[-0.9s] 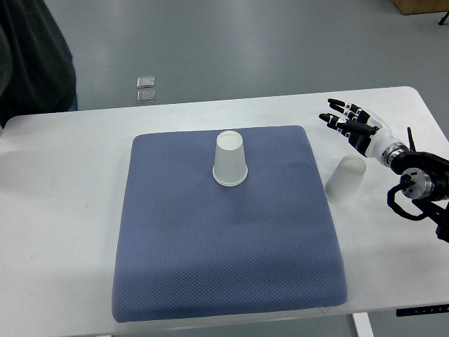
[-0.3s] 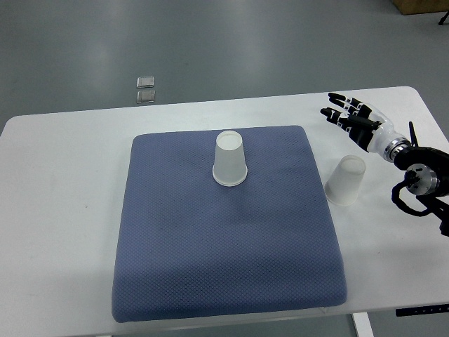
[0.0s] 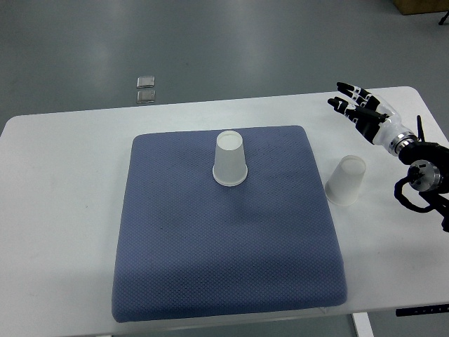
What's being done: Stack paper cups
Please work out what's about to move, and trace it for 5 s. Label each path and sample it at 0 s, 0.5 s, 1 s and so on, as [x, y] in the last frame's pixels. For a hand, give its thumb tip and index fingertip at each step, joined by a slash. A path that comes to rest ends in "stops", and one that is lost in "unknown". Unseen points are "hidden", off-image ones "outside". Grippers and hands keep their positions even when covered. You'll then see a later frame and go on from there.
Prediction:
white paper cup: [345, 180] [345, 180] [345, 180] [345, 180] [345, 180] [345, 180] [346, 179] [348, 167] [336, 127] [281, 87] [233, 111]
black and white robot hand: [335, 109]/[328, 100] [340, 95]/[335, 87] [317, 131]/[319, 107] [327, 155]/[313, 128] [341, 175]/[318, 150] [352, 184]/[327, 161] [359, 182]/[335, 160] [361, 169]/[339, 151] [349, 129]/[327, 109] [295, 88]/[270, 67] [245, 110]/[217, 92]

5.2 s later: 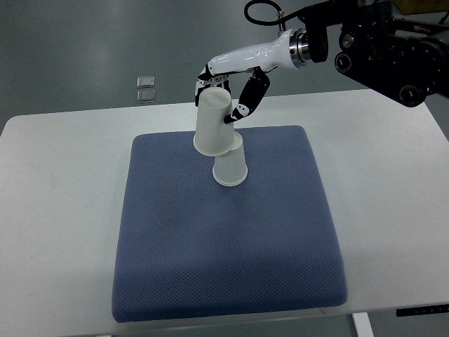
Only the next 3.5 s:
white paper cup: [214, 122] [221, 122] [227, 126] [228, 142] [229, 156] stops
black and white robot hand: [225, 121]/[196, 105] [230, 121]/[203, 105] [235, 124]/[208, 108] [239, 135]/[209, 119] [248, 141]/[216, 125] [274, 125]/[249, 113] [299, 110]/[283, 100] [320, 98]/[310, 91]

